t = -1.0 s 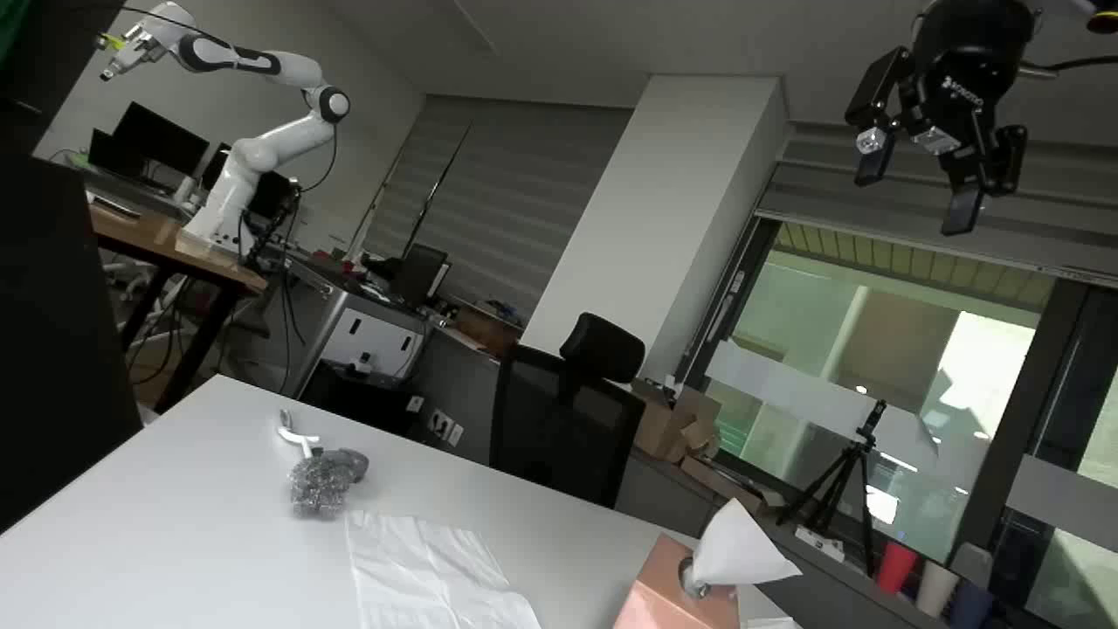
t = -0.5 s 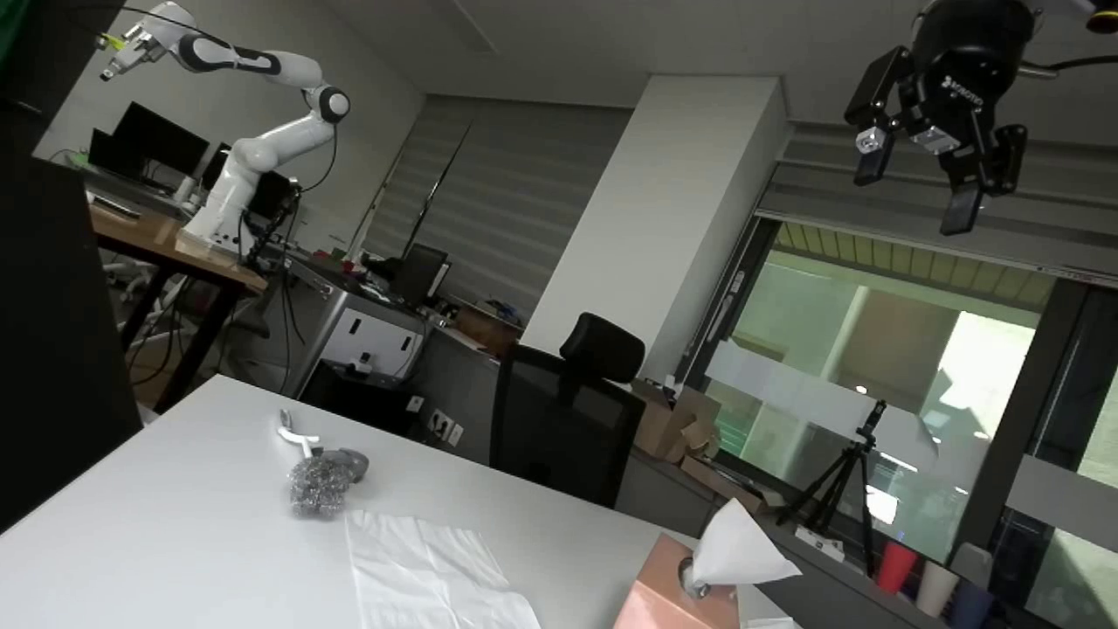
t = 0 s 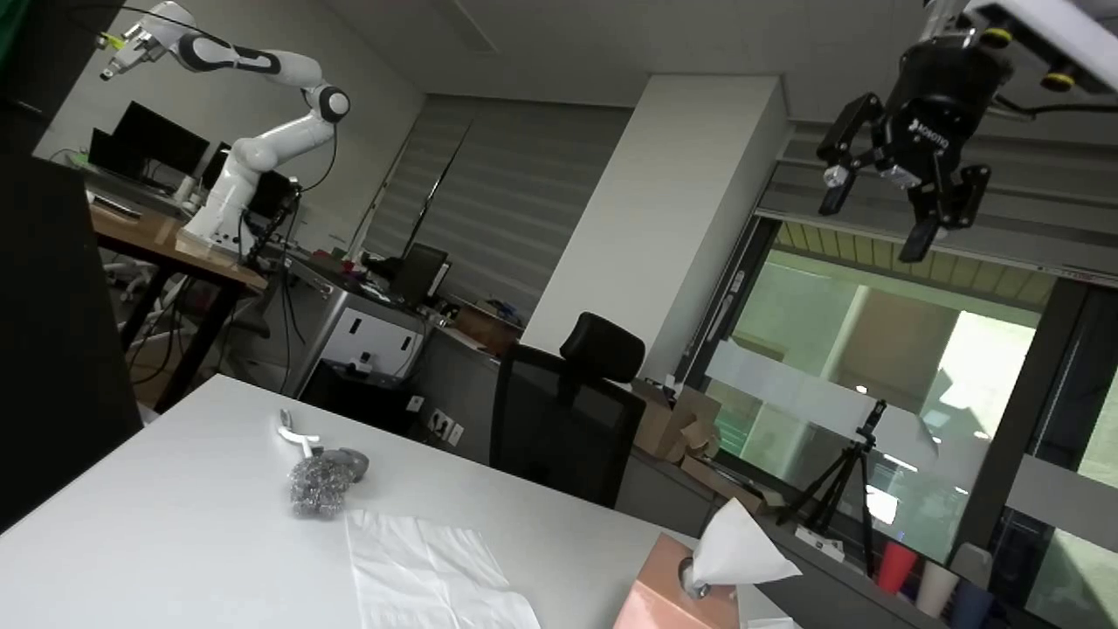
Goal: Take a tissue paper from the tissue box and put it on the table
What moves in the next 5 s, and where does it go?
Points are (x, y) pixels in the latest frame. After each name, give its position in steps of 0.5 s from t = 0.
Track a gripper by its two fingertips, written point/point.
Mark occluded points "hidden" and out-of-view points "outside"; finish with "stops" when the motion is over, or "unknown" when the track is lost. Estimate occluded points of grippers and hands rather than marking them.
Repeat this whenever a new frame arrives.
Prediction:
gripper: (903, 260)/(829, 217) (850, 378)/(783, 340) (838, 506)/(769, 466) (835, 542)/(767, 498) (831, 544)/(764, 501) (813, 558)/(754, 516) (776, 558)/(727, 505) (751, 560)/(724, 529) (738, 558)/(737, 557) (753, 542)/(753, 541) (766, 499)/(766, 499)

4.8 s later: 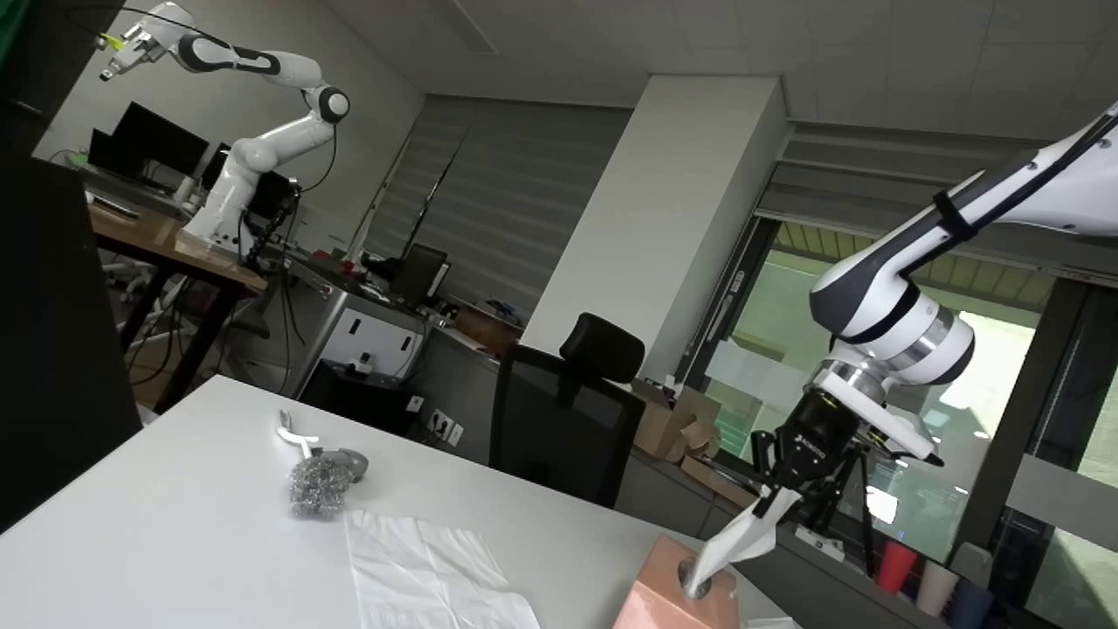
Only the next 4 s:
white tissue: (741, 538) (763, 524) (804, 500) (836, 490) (832, 525) (801, 584) (776, 619) stops
gripper: (761, 518)/(761, 518) (781, 465)/(781, 464) (827, 429)/(827, 429) (861, 439)/(861, 439) (844, 487)/(844, 486) (815, 545)/(815, 545) (786, 614)/(786, 613) (753, 612)/(729, 586) (759, 581)/(712, 535)

